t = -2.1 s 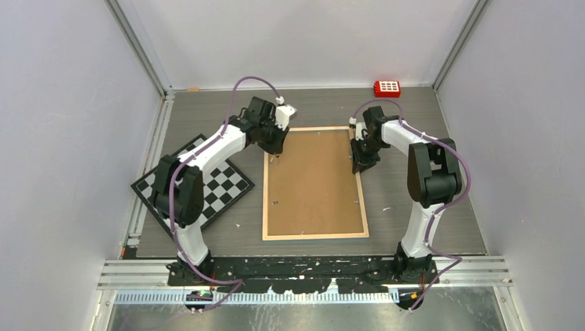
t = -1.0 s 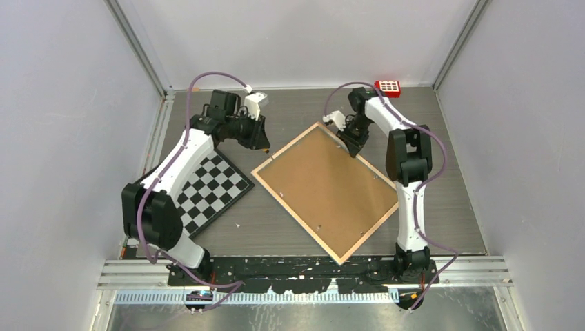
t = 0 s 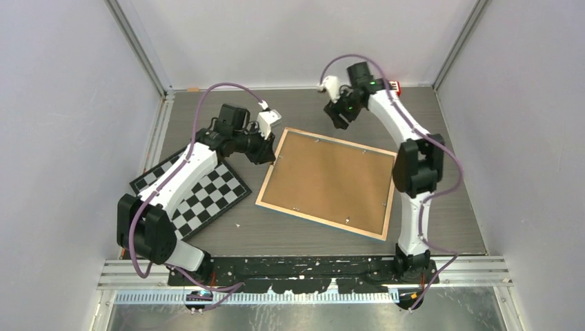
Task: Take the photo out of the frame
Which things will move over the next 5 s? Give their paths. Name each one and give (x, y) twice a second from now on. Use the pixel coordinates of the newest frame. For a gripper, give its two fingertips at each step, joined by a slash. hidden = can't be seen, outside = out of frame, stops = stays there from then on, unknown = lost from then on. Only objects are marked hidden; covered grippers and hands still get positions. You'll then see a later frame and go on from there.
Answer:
robot's left gripper: (273, 155)/(275, 158) (273, 146)/(275, 149) (273, 144)/(275, 146) (274, 146)/(276, 149) (279, 143)/(281, 147) (278, 144)/(280, 147) (280, 151)/(281, 154) (283, 151)/(285, 154) (288, 150)/(290, 153) (276, 146)/(278, 149) (279, 146)/(281, 148)
robot's right gripper: (337, 127)/(346, 114) (387, 169)/(405, 172) (384, 180)/(395, 183) (390, 175)/(391, 175) (387, 172)/(389, 172) stops

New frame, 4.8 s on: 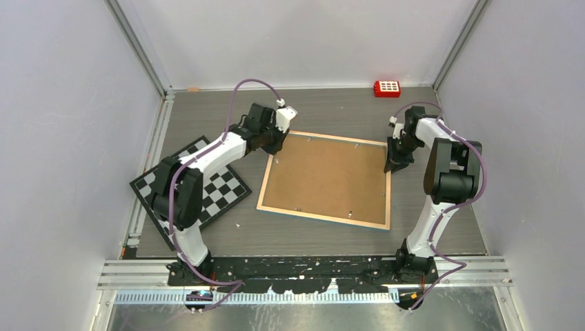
orange-handled screwdriver: (275, 155) (277, 154) (282, 151) (283, 151) (290, 161) (300, 180) (309, 199) (312, 205) (312, 204) (311, 201) (309, 179)
robot's left gripper: (278, 145)/(281, 147) (280, 145)/(283, 147) (287, 143)/(290, 145) (283, 139)/(285, 141) (300, 160)/(302, 163) (314, 186)/(314, 189) (319, 200)/(320, 203) (319, 198)/(320, 201) (319, 199)/(320, 202) (318, 196)/(319, 199) (313, 175)/(315, 178)
robot's right gripper: (386, 172)/(389, 172) (386, 172)/(389, 172) (386, 172)/(389, 172) (387, 168)/(389, 168) (383, 159)/(386, 158) stops

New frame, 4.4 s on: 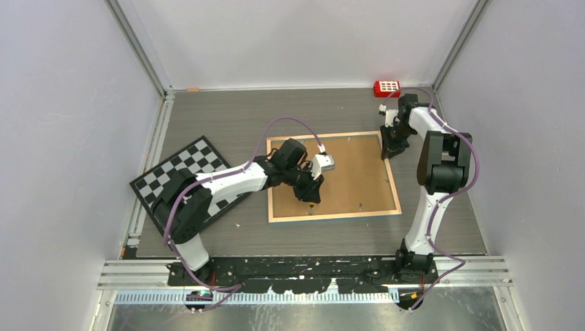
orange-handled screwdriver: (312, 204) (310, 182) (307, 159) (305, 137) (306, 134) (308, 132) (310, 139) (311, 146) (312, 150) (307, 145) (301, 139)
robot's left gripper: (318, 196)/(319, 199) (315, 179)/(316, 182) (315, 165)/(317, 167) (309, 129)/(311, 129) (313, 126)/(315, 126) (308, 126)/(312, 123) (304, 136)/(306, 135) (309, 144)/(310, 144) (310, 147)/(311, 146) (300, 134)/(301, 134) (297, 134)/(299, 134)
robot's right gripper: (383, 159)/(386, 158) (382, 158)/(385, 158) (376, 159)/(390, 158) (346, 127)/(359, 122) (312, 142)/(317, 137) (314, 142)/(314, 142) (318, 156)/(318, 156) (319, 160)/(320, 160) (320, 159)/(320, 159) (349, 158)/(360, 155) (385, 176)/(398, 178)

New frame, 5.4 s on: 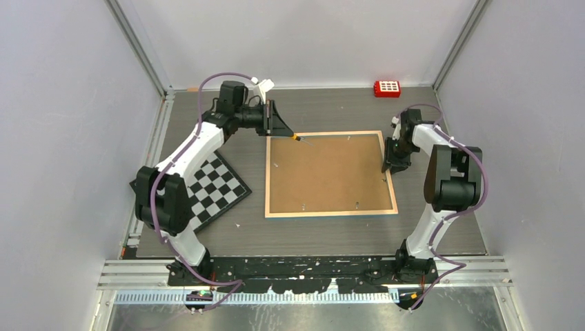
wooden picture frame: (328, 174) (327, 181) (331, 179) (334, 181) (335, 184) (335, 184) (335, 184) (332, 182) stops
orange-handled screwdriver: (295, 137) (292, 138) (288, 141) (281, 148) (276, 155) (273, 162) (270, 172) (270, 172) (273, 170) stops
robot's left gripper: (291, 133)/(292, 133) (286, 134)/(288, 134) (284, 138)/(286, 138) (276, 147)/(278, 147) (272, 147)/(275, 147) (267, 155)/(269, 156) (267, 168)/(270, 169) (264, 166)/(267, 166) (271, 165)/(274, 166) stops
robot's right gripper: (383, 171)/(391, 173) (386, 172)/(387, 172) (384, 163)/(386, 162) (369, 141)/(369, 139) (360, 115)/(378, 102) (376, 146)/(397, 156) (373, 191)/(389, 202) (369, 192)/(377, 197) stops

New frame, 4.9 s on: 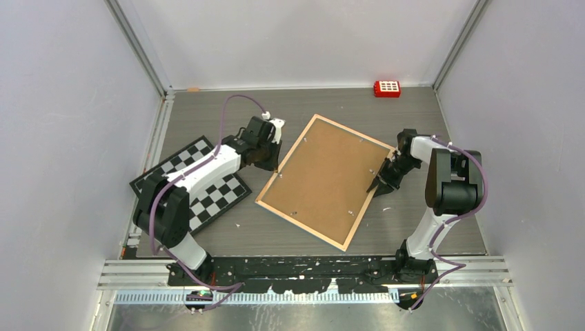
orange-handled screwdriver: (275, 170) (276, 171) (276, 170) (277, 169) (278, 168) (277, 168) (277, 169) (278, 169) (280, 171) (285, 167) (280, 159)
robot's left gripper: (272, 165)/(275, 166) (272, 165)/(276, 166) (273, 165)/(276, 166) (272, 161)/(275, 162) (273, 160)/(277, 161) (273, 161)/(276, 162) (272, 162)/(276, 163) (278, 163)/(281, 164) (279, 164)/(282, 165) (284, 163)/(287, 165) (275, 147)/(278, 148)

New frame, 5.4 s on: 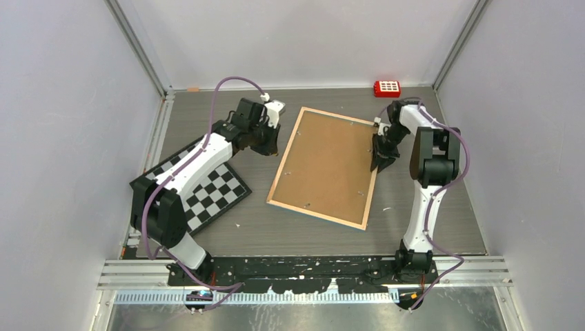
wooden picture frame: (329, 166) (322, 174) (322, 180) (322, 187) stops
robot's right gripper: (372, 171)/(377, 172) (361, 174)/(365, 174) (363, 176)/(367, 175) (360, 174)/(367, 173) (356, 173)/(367, 172) (362, 176)/(367, 176) stops

